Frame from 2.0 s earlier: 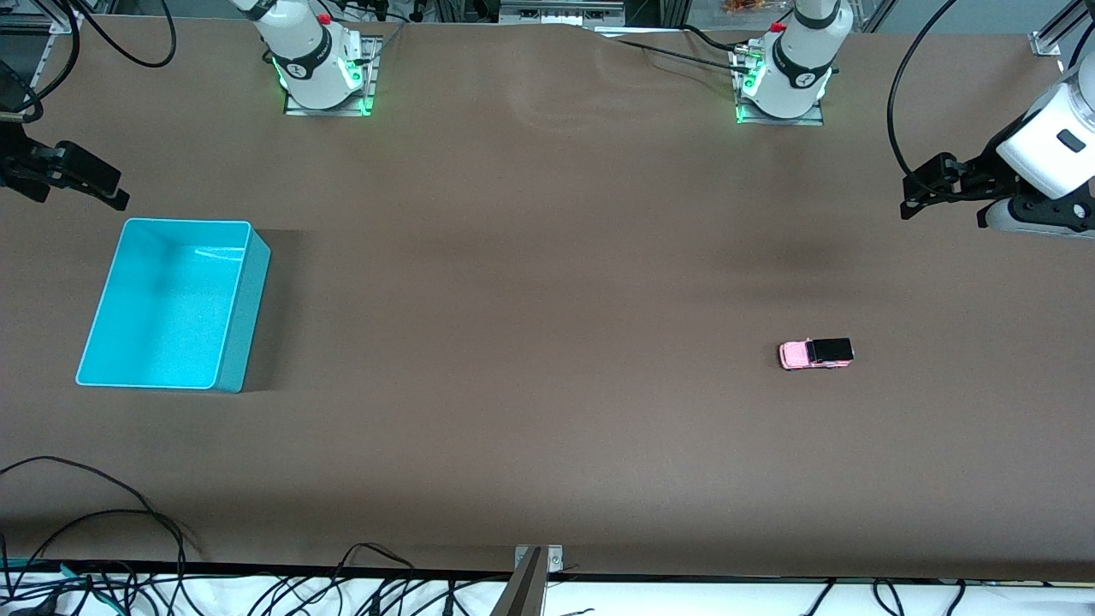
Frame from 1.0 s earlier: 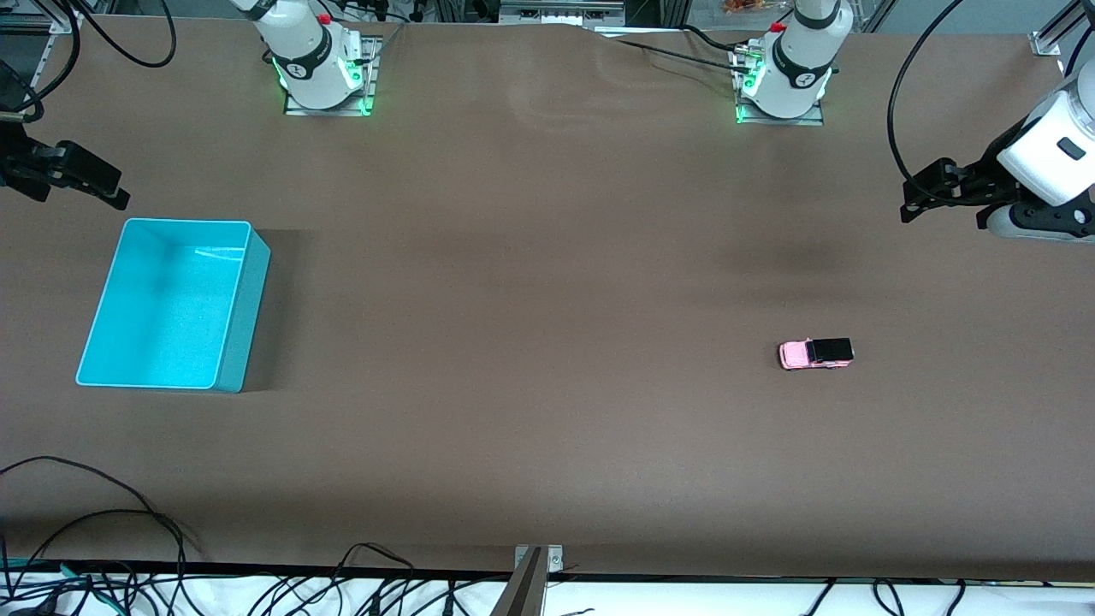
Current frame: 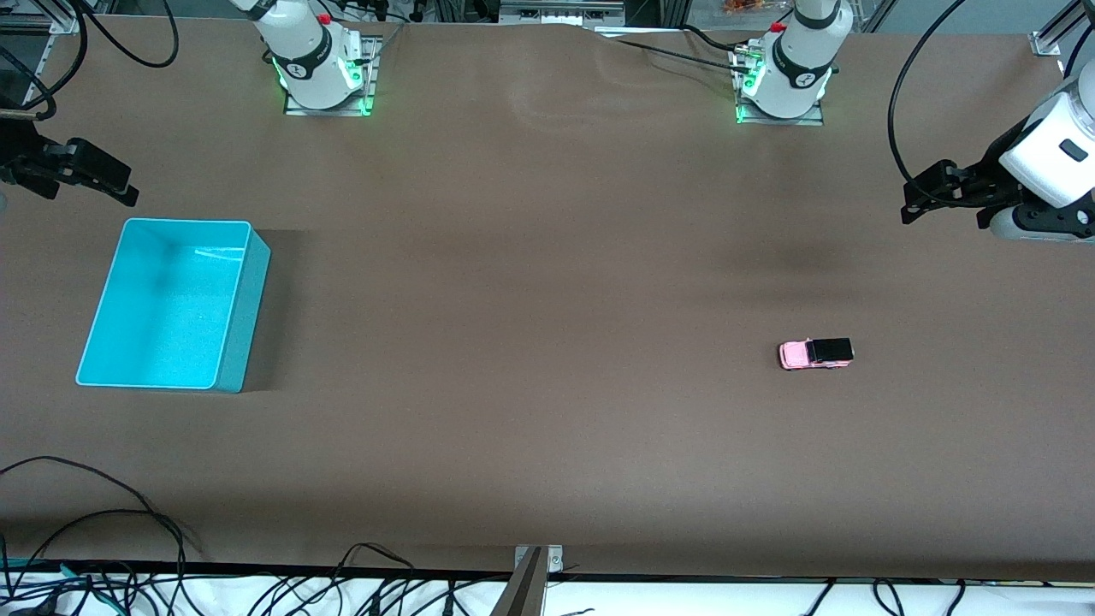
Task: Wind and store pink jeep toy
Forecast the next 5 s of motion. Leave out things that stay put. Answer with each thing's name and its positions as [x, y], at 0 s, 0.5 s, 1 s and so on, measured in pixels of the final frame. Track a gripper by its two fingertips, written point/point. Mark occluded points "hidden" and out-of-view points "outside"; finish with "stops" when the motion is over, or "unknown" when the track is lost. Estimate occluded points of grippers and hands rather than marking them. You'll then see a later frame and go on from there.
robot's left gripper: [907, 216]/[976, 220] [907, 216]/[976, 220] [907, 216]/[977, 220] [913, 216]/[983, 220] [913, 217]/[983, 221] [926, 221]/[995, 223] [908, 238]/[974, 240] [872, 297]/[931, 298] [821, 339]/[872, 341] [808, 332]/[852, 357] [818, 327]/[834, 371]

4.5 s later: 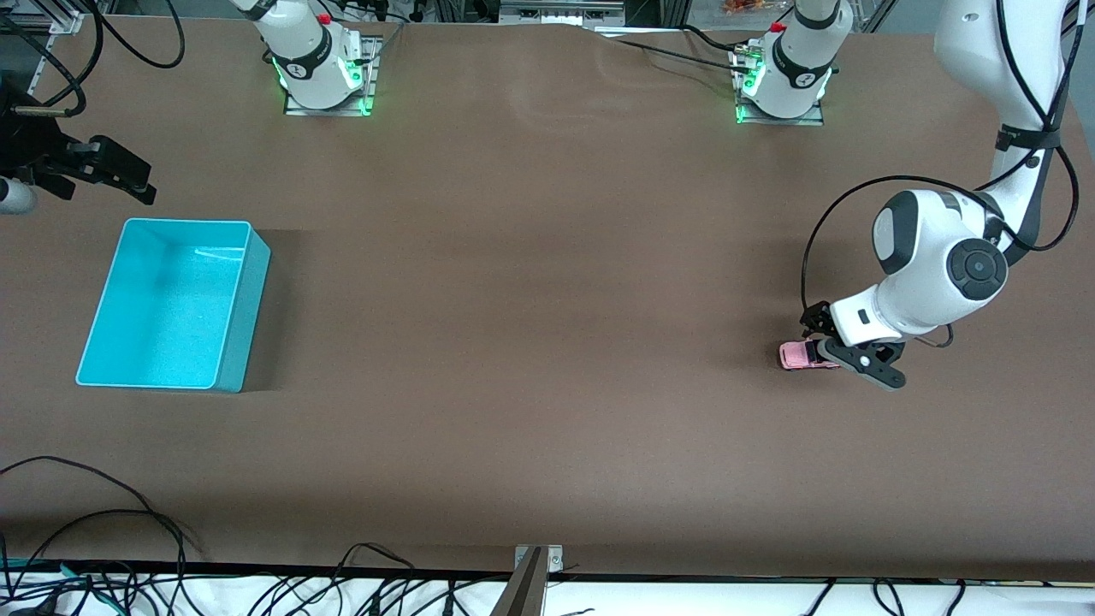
pink toy jeep: [816, 352] [816, 353] [816, 354] [816, 354] [816, 356] [821, 356] [851, 355] [893, 350] [929, 339] [959, 327] [966, 323]
robot's left gripper: [808, 332]/[852, 357] [818, 327]/[834, 371] [820, 332]/[827, 376] [818, 341]/[824, 374] [819, 347]/[822, 370] [820, 347]/[823, 370] [852, 347]/[856, 370] [891, 342]/[897, 365] [935, 330]/[941, 353] [965, 317]/[970, 339] [976, 313]/[982, 336]

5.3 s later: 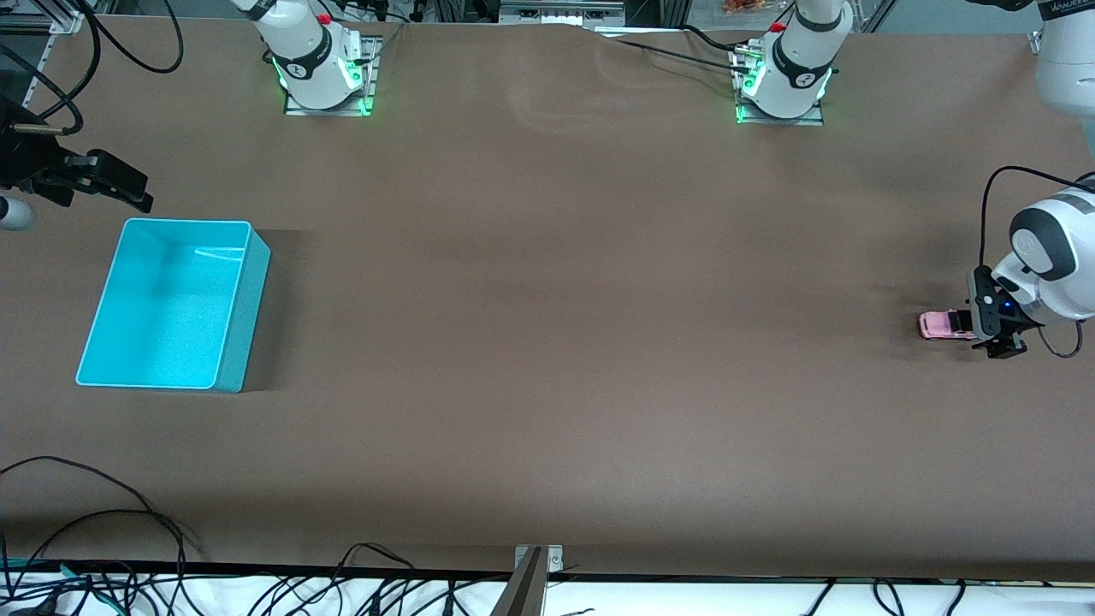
pink toy jeep: [955, 323] [864, 322] [735, 321] [553, 317] [433, 313] [367, 309] [301, 305] [287, 305] stops
robot's left gripper: [972, 305]/[978, 346] [1020, 302]/[1028, 352] [1020, 298]/[1059, 353] [998, 260]/[1062, 304] [992, 214]/[1068, 245] [976, 181]/[1053, 204] [961, 173]/[1035, 186] [954, 172]/[1025, 183] stops
robot's right gripper: [68, 196]/[142, 202] [68, 196]/[142, 202] [69, 197]/[142, 202] [74, 201]/[146, 205] [78, 204]/[150, 209] [100, 224]/[169, 227] [161, 277]/[221, 265] [195, 300]/[246, 278] [228, 305]/[264, 269] [244, 315]/[270, 275] [261, 325]/[282, 285]

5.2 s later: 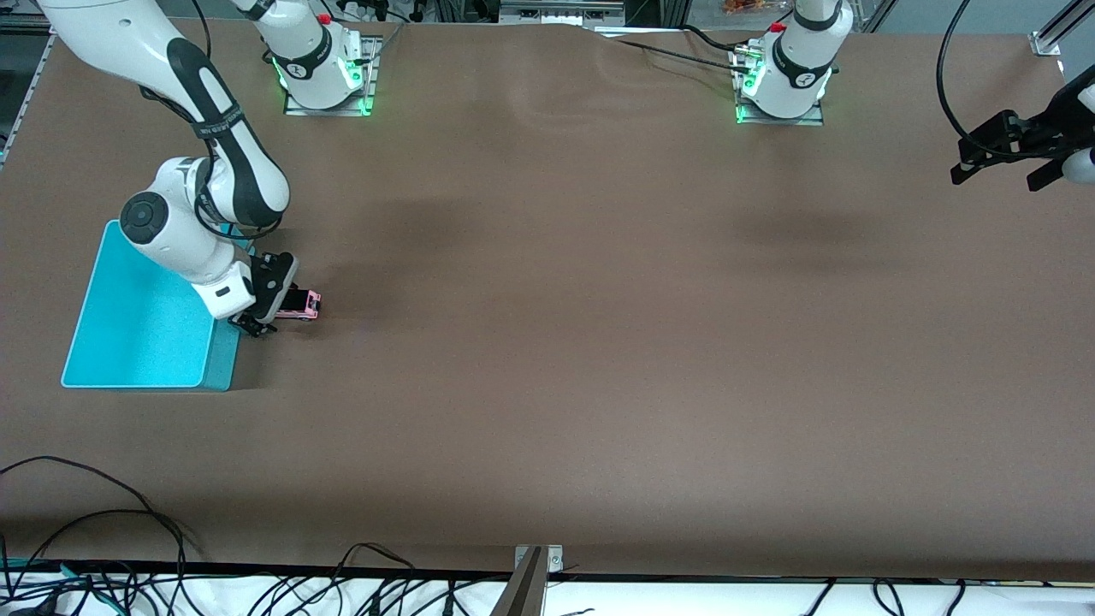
pink toy jeep: [287, 305] [286, 308] [269, 298] [220, 277] [191, 270] [186, 267] [185, 268] [190, 270] stops
robot's left gripper: [956, 177]/[1026, 183] [970, 177]/[1042, 181] [979, 175]/[1053, 179] stops
robot's right gripper: [270, 327]/[289, 288] [283, 322]/[295, 296] [269, 311]/[278, 288] [213, 290]/[221, 264] [183, 284]/[188, 258] [187, 280]/[192, 255] [176, 276]/[180, 252] [188, 282]/[192, 259] [193, 285]/[198, 260] [186, 294]/[195, 255] [183, 297]/[204, 253]

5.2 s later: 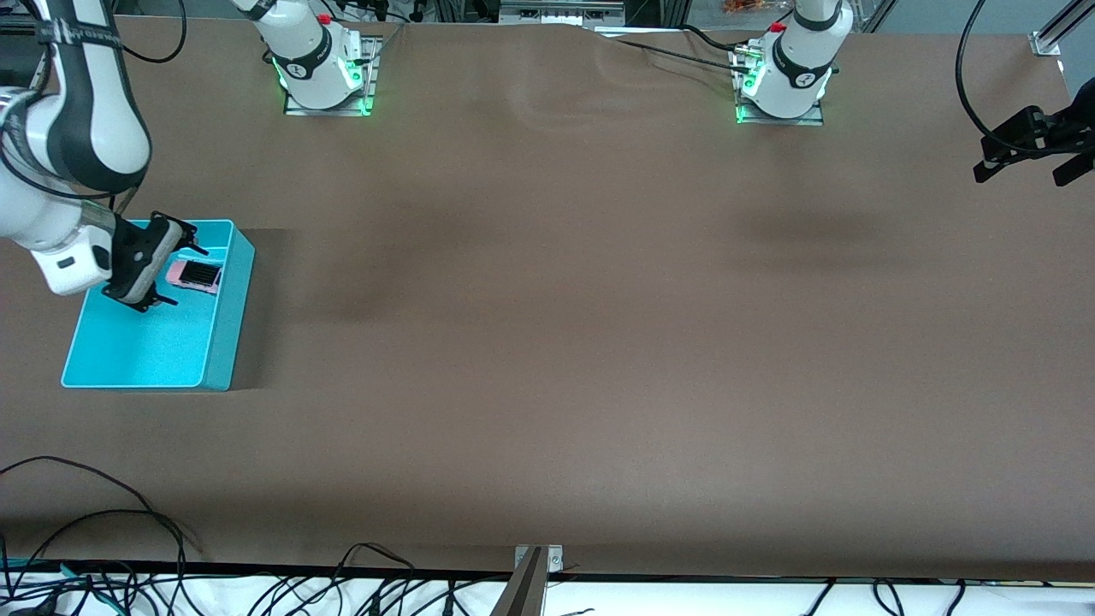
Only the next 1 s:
robot's right gripper: [171, 298]/[199, 252] [148, 291]/[191, 250] [124, 269]/[183, 244]

